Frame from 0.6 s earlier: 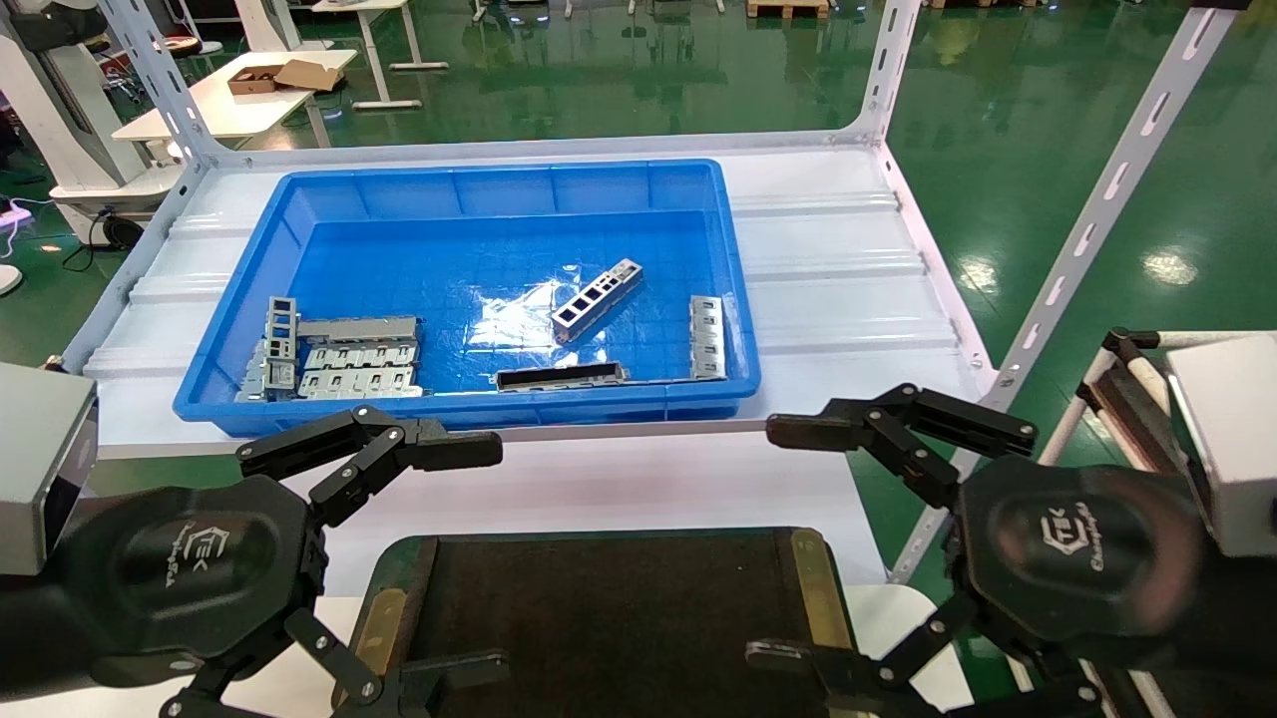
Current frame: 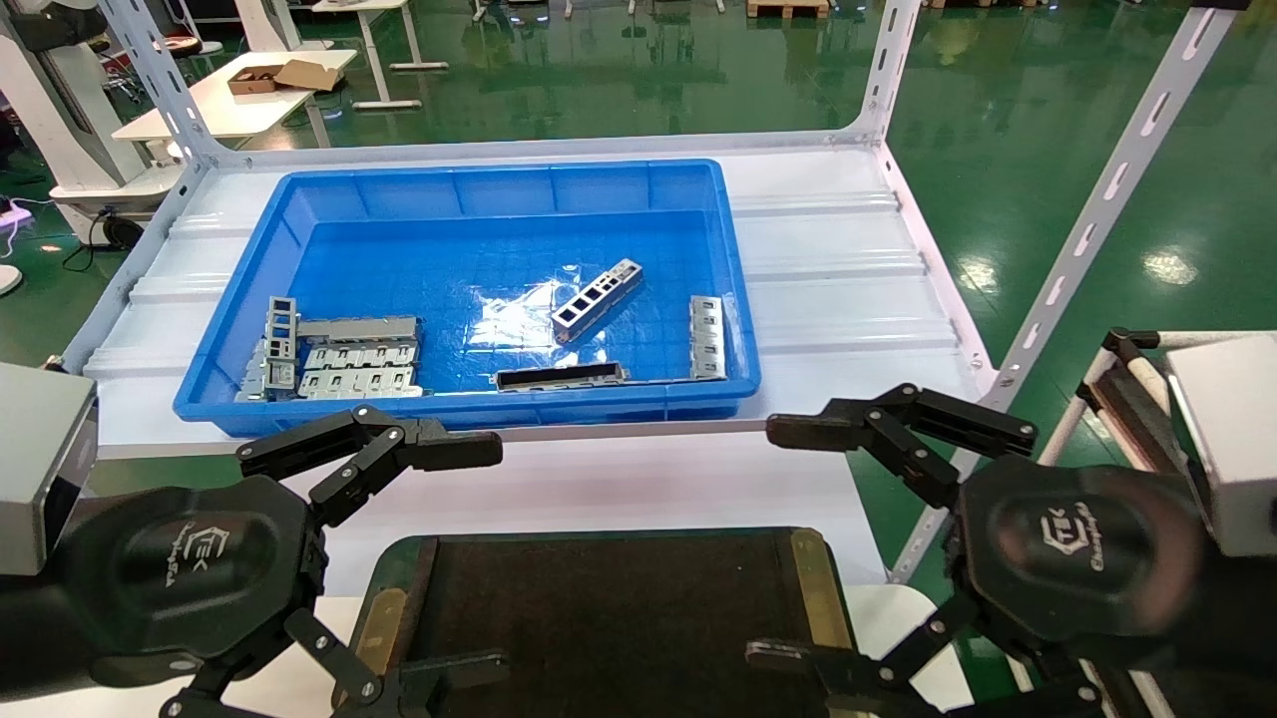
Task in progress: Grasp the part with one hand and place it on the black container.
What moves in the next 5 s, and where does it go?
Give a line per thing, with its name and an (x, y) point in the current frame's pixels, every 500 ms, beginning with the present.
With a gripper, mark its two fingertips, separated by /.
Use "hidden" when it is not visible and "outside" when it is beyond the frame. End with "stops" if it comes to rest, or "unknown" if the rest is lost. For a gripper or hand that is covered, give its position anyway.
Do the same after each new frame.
perforated metal bracket: (597, 299) (597, 299) (597, 299) (597, 299) (597, 299) (597, 299) (598, 298) (614, 271) (644, 301) (676, 379) (660, 574)
robot's left gripper: (475, 652)/(474, 473) (518, 579)/(502, 429) (606, 368)/(562, 287) (621, 289)/(568, 239) (611, 301)/(557, 260) (603, 314)/(556, 280) (594, 313)/(568, 295) (602, 292)/(590, 284) (639, 253)/(628, 243) (635, 370)/(626, 356) (626, 592)/(617, 576)
robot's right gripper: (767, 654)/(767, 427) (767, 654)/(767, 427) (767, 654)/(767, 427) (767, 654)/(767, 427) (766, 653)/(766, 427) (754, 635)/(756, 438) (732, 586)/(735, 471) (723, 541)/(724, 508) (722, 530)/(723, 519) stops

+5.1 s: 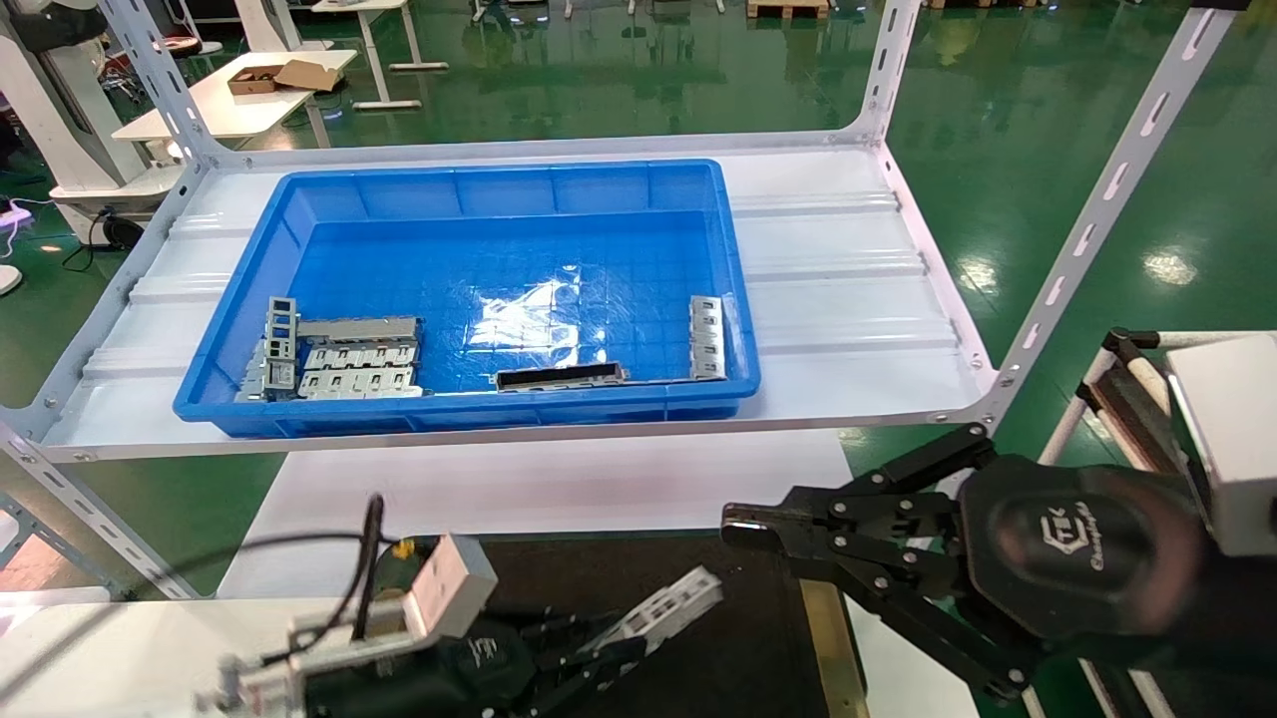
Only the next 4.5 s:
perforated metal bracket: (654, 618) (651, 605) (648, 592) (645, 578) (638, 584) (636, 591) stops
robot's left gripper: (625, 621)/(615, 606) (639, 651)/(626, 644) (653, 609)/(640, 607) (646, 594)/(634, 594) (637, 602)/(624, 604) (640, 609)/(624, 611) (651, 596)/(616, 597) (639, 623)/(584, 604) (590, 690)/(535, 641) outside/(520, 647)
robot's right gripper: (722, 530)/(723, 519) (722, 530)/(723, 519) (722, 530)/(723, 519) (722, 530)/(723, 519) (722, 530)/(723, 519) (722, 535)/(723, 514) (726, 566)/(729, 487) (746, 621)/(749, 447) (764, 650)/(764, 429) (767, 654)/(767, 427)

